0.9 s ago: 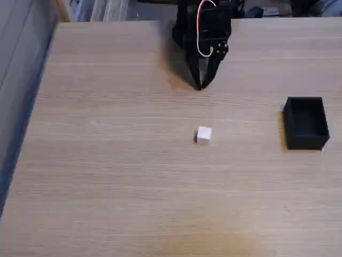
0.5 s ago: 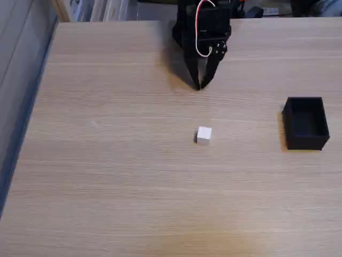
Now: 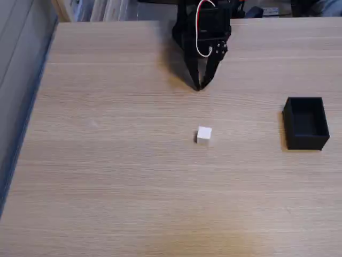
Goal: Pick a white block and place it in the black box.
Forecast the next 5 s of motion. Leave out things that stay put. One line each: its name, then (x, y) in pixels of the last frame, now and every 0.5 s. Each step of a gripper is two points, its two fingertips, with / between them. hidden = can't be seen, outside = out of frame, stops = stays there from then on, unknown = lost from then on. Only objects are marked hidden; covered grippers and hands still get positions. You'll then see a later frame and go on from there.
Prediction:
gripper: (201, 88)/(201, 88) (201, 88)/(201, 88) (201, 88)/(201, 88) (200, 86)/(200, 86) (206, 86)/(206, 86) (209, 102)/(222, 102) (199, 117)/(224, 117) (193, 130)/(221, 130) (192, 139)/(219, 139) (192, 142)/(203, 142) (193, 139)/(202, 139)

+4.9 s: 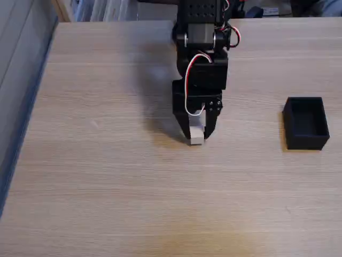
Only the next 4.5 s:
white block: (197, 135) (238, 110) (274, 100) (300, 100) (307, 118) (305, 132) (302, 135) stops
gripper: (192, 141)/(201, 141) (231, 118)/(241, 116) (276, 95)/(284, 91) (301, 107)/(308, 102) (308, 121)/(316, 116) (297, 117)/(299, 116) (251, 104)/(251, 104) (215, 96)/(215, 96) (201, 90)/(201, 90) (199, 88)/(199, 88)

